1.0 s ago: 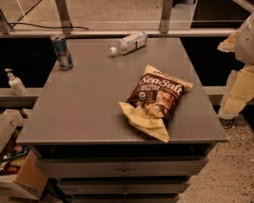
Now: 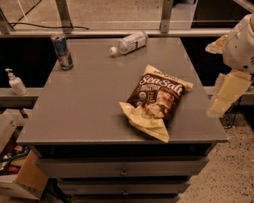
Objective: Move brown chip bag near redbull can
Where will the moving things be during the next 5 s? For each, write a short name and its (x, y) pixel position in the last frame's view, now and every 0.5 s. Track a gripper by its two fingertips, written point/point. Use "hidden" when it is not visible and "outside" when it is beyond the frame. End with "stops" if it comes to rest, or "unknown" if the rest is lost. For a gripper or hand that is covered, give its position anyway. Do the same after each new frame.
brown chip bag: (154, 101) (154, 101) (154, 101) (153, 101) (150, 100) (145, 96) (137, 89) (125, 79) (112, 70) (113, 70) (109, 62)
robot gripper with yellow fingers: (206, 49)/(212, 115) (186, 52)/(192, 112) (166, 60)/(175, 115) (155, 72)/(165, 121) (148, 85)/(158, 123) (144, 86)/(150, 112) (137, 77)/(140, 96) (124, 67)/(127, 83) (111, 57)/(114, 72) (111, 58)/(113, 73) (107, 50)/(110, 65)

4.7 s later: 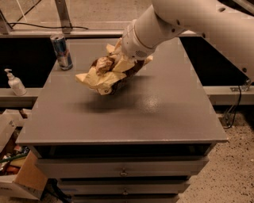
brown chip bag: (113, 70) (107, 58) (100, 52) (94, 52) (91, 56) (87, 59) (85, 61) (84, 63) (82, 69) (81, 73) (81, 73)
robot gripper with yellow fingers: (111, 58)/(114, 73) (105, 47)/(108, 62) (98, 41)/(101, 56) (92, 41)/(94, 55) (88, 46)/(91, 59) (86, 49)/(88, 62) (84, 51)/(87, 64) (84, 49)/(86, 67) (86, 41)/(88, 75) (90, 31)/(90, 78) (99, 19)/(94, 71)

